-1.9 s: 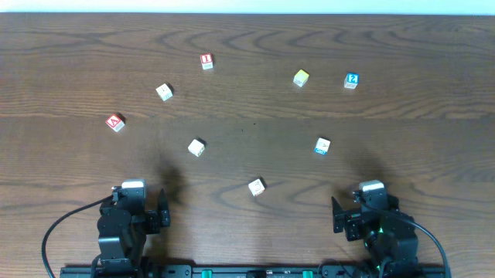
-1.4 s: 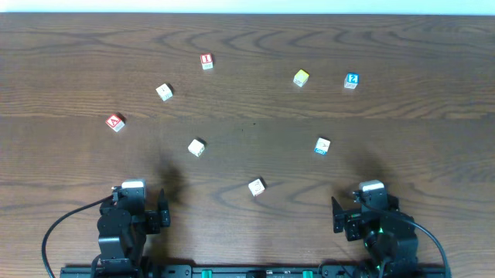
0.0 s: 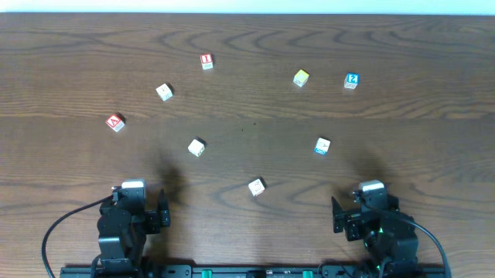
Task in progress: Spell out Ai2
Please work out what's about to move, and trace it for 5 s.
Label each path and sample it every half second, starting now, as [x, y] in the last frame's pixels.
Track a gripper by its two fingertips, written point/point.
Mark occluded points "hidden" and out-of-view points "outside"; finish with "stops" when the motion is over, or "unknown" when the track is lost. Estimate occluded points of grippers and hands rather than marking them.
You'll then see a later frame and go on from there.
robot's right gripper: [334, 199]/[372, 191] [331, 168]/[367, 162] [321, 145]/[350, 130] [261, 58]/[291, 45] [188, 13]/outside [180, 38]/[209, 25] [185, 56]/[212, 45] [192, 55]/[221, 45] [191, 55]/[218, 47] [196, 62]/[211, 56] [201, 61]/[209, 58]

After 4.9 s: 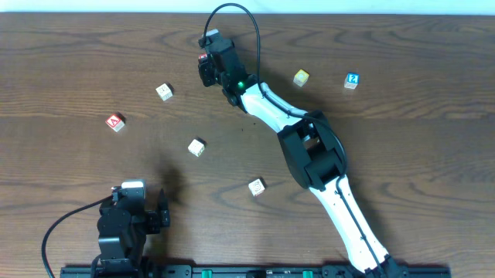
robot's right gripper: [201, 61]/[209, 58] [202, 60]/[209, 57] [231, 49]/[240, 46] [255, 65]/[264, 62] [264, 119]/[273, 117] [250, 125]/[259, 125] [252, 121]/[260, 122] [247, 123]/[256, 123] [242, 123]/[258, 124] [243, 101]/[276, 100] [307, 69]/[354, 74]

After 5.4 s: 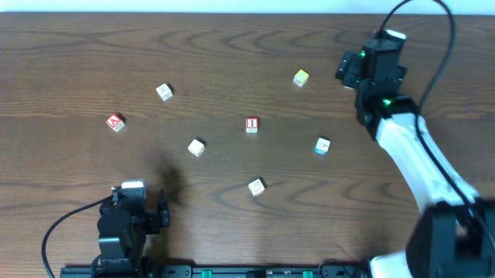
robot's right gripper: [349, 55]/[384, 66] [330, 70]/[359, 76] [344, 70]/[369, 79] [342, 73]/[364, 81] [346, 79]/[358, 83] [348, 80]/[356, 82] [334, 74]/[342, 75] [270, 104]/[278, 104] [267, 120]/[275, 120] [263, 123]/[271, 123] [261, 123]/[269, 123]

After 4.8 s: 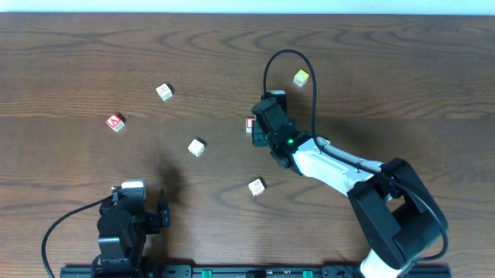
robot's right gripper: [261, 124]/[269, 123] [262, 123]/[270, 123] [260, 123]/[272, 123] [261, 122]/[272, 122] [280, 122]/[280, 122] [275, 142]/[275, 142] [268, 145]/[268, 145] [263, 138]/[263, 138] [261, 137]/[261, 137] [259, 131]/[259, 131] [266, 142]/[266, 142]

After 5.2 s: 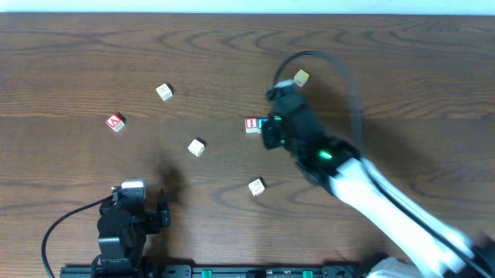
robot's left gripper: [127, 185]/[166, 187] [127, 185]/[166, 187] [127, 185]/[166, 187] [127, 185]/[166, 186] [136, 183]/[170, 177] [119, 178]/[150, 163] [85, 153]/[118, 127] [82, 119]/[108, 90] [105, 126]/[128, 99] [111, 128]/[132, 105] [115, 122]/[128, 108]
robot's right gripper: [269, 115]/[269, 115] [340, 137]/[340, 137] [327, 127]/[371, 128] [321, 131]/[364, 130] [317, 135]/[359, 133] stops

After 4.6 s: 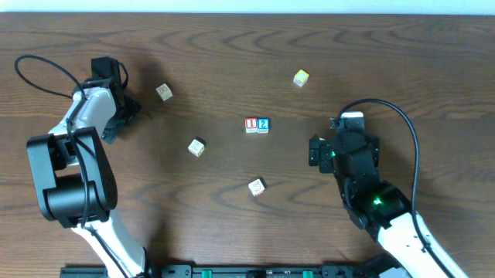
robot's left gripper: [112, 126]/[131, 105] [116, 121]/[127, 108] [117, 120]/[126, 110] [118, 117]/[125, 111] [139, 75]/[147, 71] [222, 82]/[230, 81] [237, 106]/[246, 105] [242, 122]/[251, 121] stops

